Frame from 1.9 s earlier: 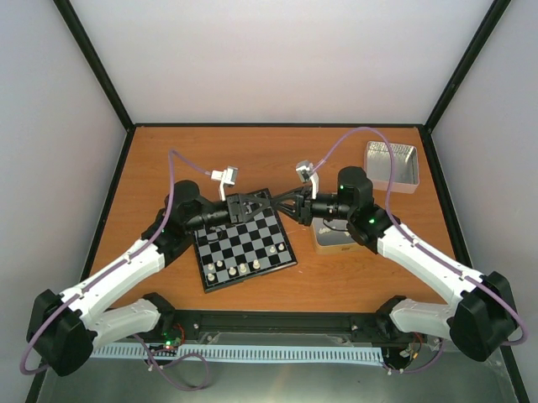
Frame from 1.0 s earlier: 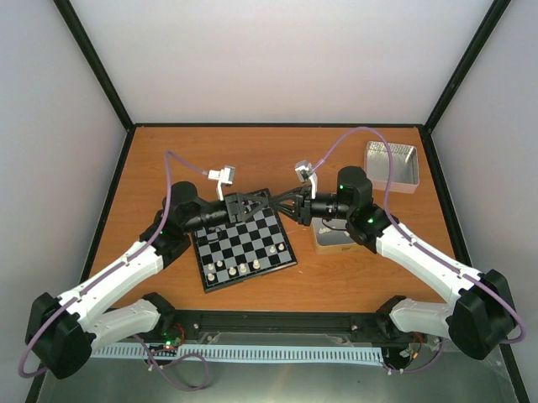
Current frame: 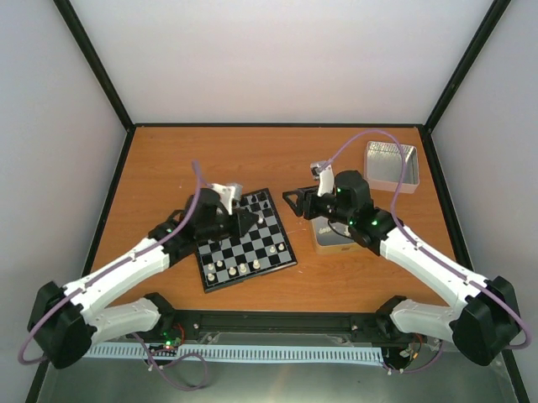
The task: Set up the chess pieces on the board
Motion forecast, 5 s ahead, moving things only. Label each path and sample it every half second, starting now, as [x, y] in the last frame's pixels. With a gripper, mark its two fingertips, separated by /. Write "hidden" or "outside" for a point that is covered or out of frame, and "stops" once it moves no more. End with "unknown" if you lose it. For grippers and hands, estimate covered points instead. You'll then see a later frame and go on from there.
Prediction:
white chess pawn: [261, 221] hidden hidden hidden hidden [261, 252] stops
left gripper: [259, 217]/[258, 221] [259, 238]/[258, 241] [260, 251]/[257, 254] [262, 250]/[257, 253] [257, 240]/[251, 246] [238, 212]/[233, 229] [238, 212]/[233, 230] [238, 212]/[233, 231] [243, 211]/[238, 228] [255, 208]/[253, 220] [261, 209]/[259, 221]
right gripper: [282, 194]/[294, 211] [291, 197]/[299, 214] [298, 199]/[303, 216] [301, 200]/[305, 217] [314, 206]/[319, 221] [347, 223]/[358, 230] [350, 220]/[360, 223] [352, 217]/[360, 218] [339, 212]/[344, 215] [306, 204]/[308, 208] [290, 211]/[292, 215]

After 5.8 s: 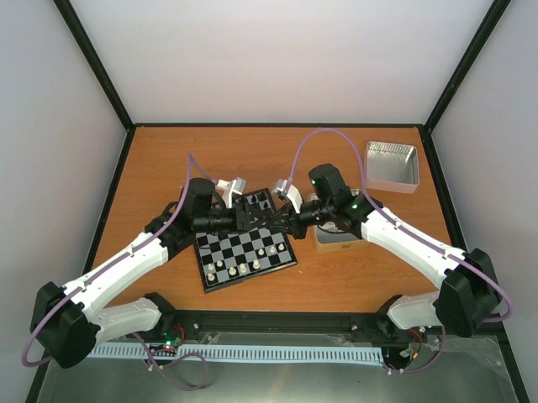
white chess pawn: hidden hidden hidden [266, 204] [266, 189] [266, 188] [266, 190] [262, 196] hidden hidden hidden
left gripper: [271, 211]/[268, 222] [269, 205]/[266, 217] [268, 200]/[265, 212] [267, 194]/[263, 204] [267, 184]/[265, 189] [267, 182]/[266, 187] [264, 183]/[261, 190] [235, 187]/[231, 203] [191, 203]/[197, 225] [178, 204]/[186, 228] [178, 204]/[186, 228]
right gripper: [264, 222]/[266, 226] [265, 213]/[268, 219] [266, 205]/[269, 212] [267, 197]/[270, 204] [267, 190]/[269, 194] [268, 189]/[269, 193] [267, 188]/[268, 193] [261, 201]/[264, 206] [249, 246]/[253, 248] [244, 255]/[248, 256] [245, 258]/[251, 259]

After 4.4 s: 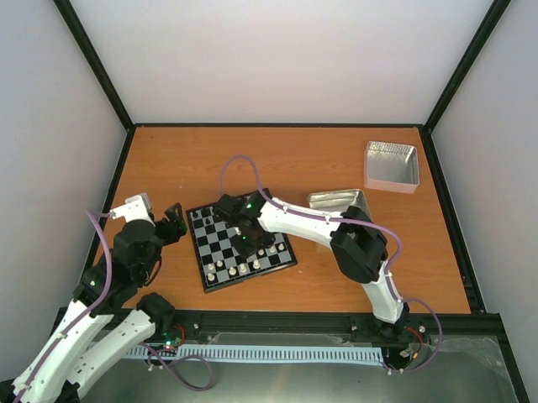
white chess knight: hidden hidden hidden hidden [324, 228] [324, 229] [324, 230] [323, 229] [319, 210] [275, 207] [258, 207]
white chess pawn: hidden hidden hidden hidden [331, 226] [329, 226] [327, 226] [325, 224] [320, 206] [277, 201] [259, 202]
left gripper: [178, 204]/[186, 228] [178, 204]/[186, 228] [178, 204]/[186, 228] [178, 204]/[186, 228] [183, 205]/[190, 228] [187, 205]/[194, 228] [189, 204]/[196, 227] [196, 205]/[201, 227] [224, 211]/[220, 228] [256, 215]/[247, 228] [260, 212]/[253, 222]
right gripper: [244, 254]/[248, 256] [245, 258]/[251, 259] [244, 256]/[251, 257] [242, 244]/[251, 247] [320, 215]/[330, 220] [325, 223]/[334, 227] [323, 224]/[331, 228] [321, 222]/[328, 226] [317, 203]/[322, 207] [275, 194]/[278, 203] [255, 198]/[260, 205]

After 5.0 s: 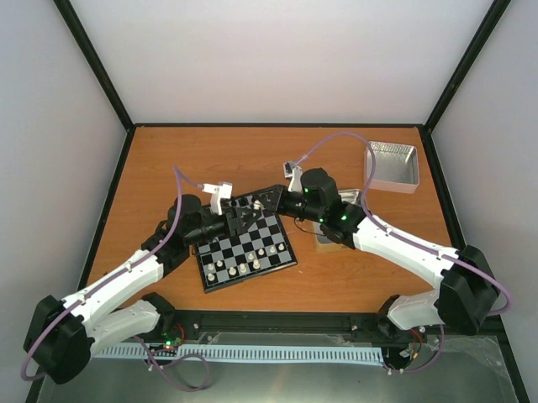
white chess knight: [257, 207] [284, 239] [303, 234] [306, 234] [306, 234] [306, 234] [306, 234] [306, 234] [306, 234] [306, 234] hidden
left gripper: [261, 212]/[253, 222] [258, 208]/[253, 219] [257, 210]/[249, 223] [254, 213]/[247, 225] [251, 213]/[245, 224] [248, 211]/[242, 223] [247, 211]/[241, 221] [249, 215]/[243, 225] [247, 218]/[240, 229] [223, 212]/[219, 231] [187, 202]/[191, 227]
right gripper: [254, 198]/[259, 206] [254, 200]/[258, 207] [251, 204]/[254, 209] [248, 205]/[251, 209] [244, 204]/[247, 209] [240, 203]/[243, 208] [234, 203]/[236, 208] [235, 206]/[237, 211] [238, 211]/[240, 216] [240, 229]/[244, 233] [235, 261]/[240, 263]

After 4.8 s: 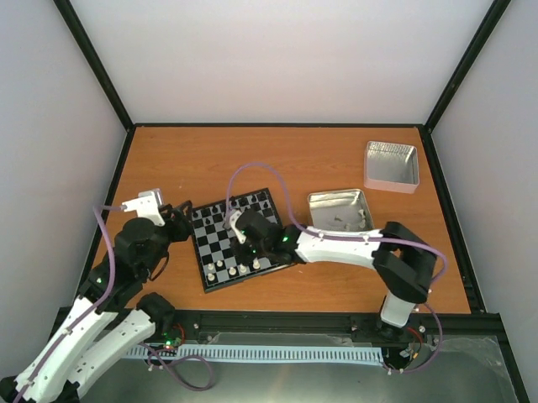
left gripper: [190, 201]/[193, 227] [181, 202]/[186, 229] [181, 202]/[186, 229] [181, 203]/[186, 229] [185, 204]/[190, 229] [190, 205]/[195, 229] [196, 206]/[200, 228] [209, 208]/[211, 228] [223, 209]/[222, 228] [243, 209]/[237, 222] [253, 206]/[248, 213]
right gripper: [239, 259]/[244, 262] [227, 264]/[232, 266] [226, 264]/[232, 267] [224, 258]/[233, 264] [259, 243]/[268, 247] [287, 238]/[297, 238] [290, 236]/[300, 236] [284, 227]/[291, 230] [279, 218]/[282, 224] [263, 214]/[265, 221] [249, 216]/[250, 222]

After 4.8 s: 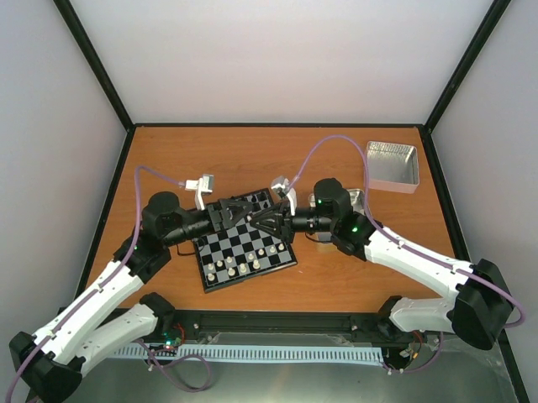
white chess knight: [249, 218] [248, 218] hidden hidden [246, 217] [259, 232] hidden hidden hidden hidden [273, 259]
left gripper: [253, 205]/[248, 213] [253, 207]/[248, 214] [255, 207]/[250, 215] [253, 207]/[249, 214] [248, 209]/[245, 215] [260, 225]/[257, 231] [269, 239]/[266, 245] [273, 250]/[269, 256] [276, 256]/[271, 262] [280, 250]/[272, 259] [280, 240]/[271, 253]
right gripper: [250, 216]/[250, 222] [248, 216]/[249, 222] [246, 215]/[248, 221] [245, 212]/[247, 219] [256, 204]/[253, 219] [287, 197]/[286, 214] [305, 195]/[306, 212] [308, 197]/[308, 214] [311, 198]/[310, 215] [313, 199]/[311, 216] [320, 201]/[317, 217]

